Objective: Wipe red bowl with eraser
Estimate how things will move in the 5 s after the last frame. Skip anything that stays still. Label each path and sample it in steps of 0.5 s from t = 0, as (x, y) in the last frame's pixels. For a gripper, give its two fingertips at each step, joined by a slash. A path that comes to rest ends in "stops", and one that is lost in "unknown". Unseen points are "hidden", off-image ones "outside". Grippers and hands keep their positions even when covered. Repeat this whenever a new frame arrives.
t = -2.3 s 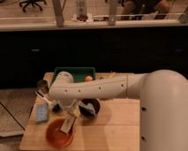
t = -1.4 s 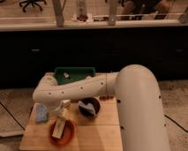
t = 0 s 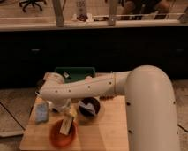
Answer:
red bowl: (63, 133) (64, 133) (64, 134) (64, 134) (64, 134) (64, 134) (66, 136) (67, 136) (67, 133) (67, 134) (68, 134)
whiteboard eraser: (67, 125) (61, 128) (63, 128) (67, 126) (67, 128) (65, 131) (71, 133) (72, 127) (65, 125) (68, 131) (72, 132)
robot's right gripper: (68, 117)/(67, 116) (61, 119)/(59, 118) (67, 124)/(66, 124) (71, 120)/(70, 119) (64, 116)/(63, 115) (61, 122)/(60, 121) (73, 124)/(71, 124) (75, 119)/(73, 118) (65, 116)/(63, 115) (66, 125)/(64, 125) (74, 124)/(73, 124)

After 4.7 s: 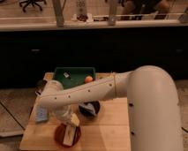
whiteboard eraser: (70, 135) (74, 130) (68, 128) (66, 129) stops
robot's right gripper: (71, 126)/(69, 126) (75, 122)/(73, 122) (68, 119)/(66, 119) (67, 121)/(65, 121) stops

